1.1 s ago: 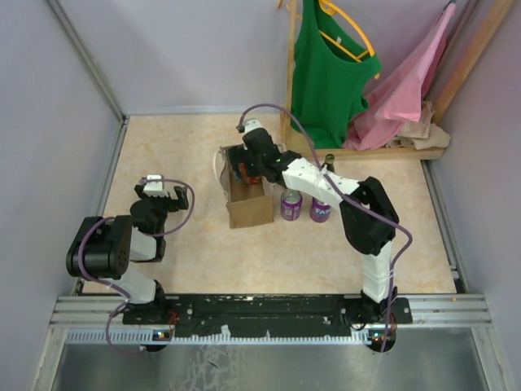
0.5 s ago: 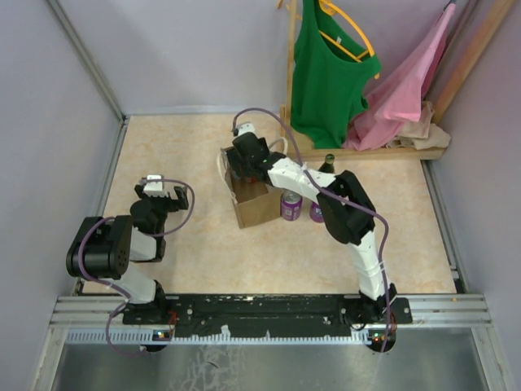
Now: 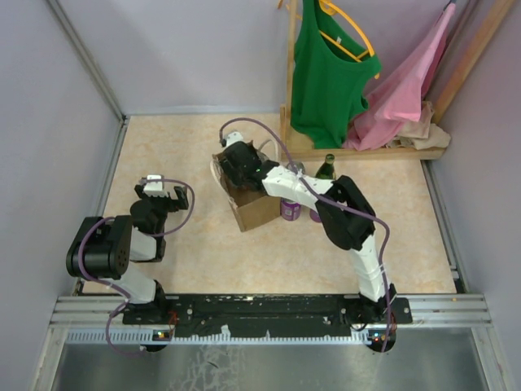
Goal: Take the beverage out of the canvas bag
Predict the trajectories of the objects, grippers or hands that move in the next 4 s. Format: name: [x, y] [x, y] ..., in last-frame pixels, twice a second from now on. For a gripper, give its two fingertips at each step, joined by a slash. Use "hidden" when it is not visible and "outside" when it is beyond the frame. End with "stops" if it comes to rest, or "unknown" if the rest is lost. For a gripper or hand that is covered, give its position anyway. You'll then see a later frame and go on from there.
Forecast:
red soda can: hidden [252, 137] [292, 179] [322, 221] [317, 233] hidden [307, 232] stops
robot's right gripper: [235, 177]/[251, 168] [243, 141]/[263, 132] [308, 170]/[331, 166] [313, 216]/[333, 212] [308, 231]/[327, 227] [301, 233]/[319, 228] [291, 233]/[318, 226] [299, 203]/[331, 198] [389, 180]/[417, 199]

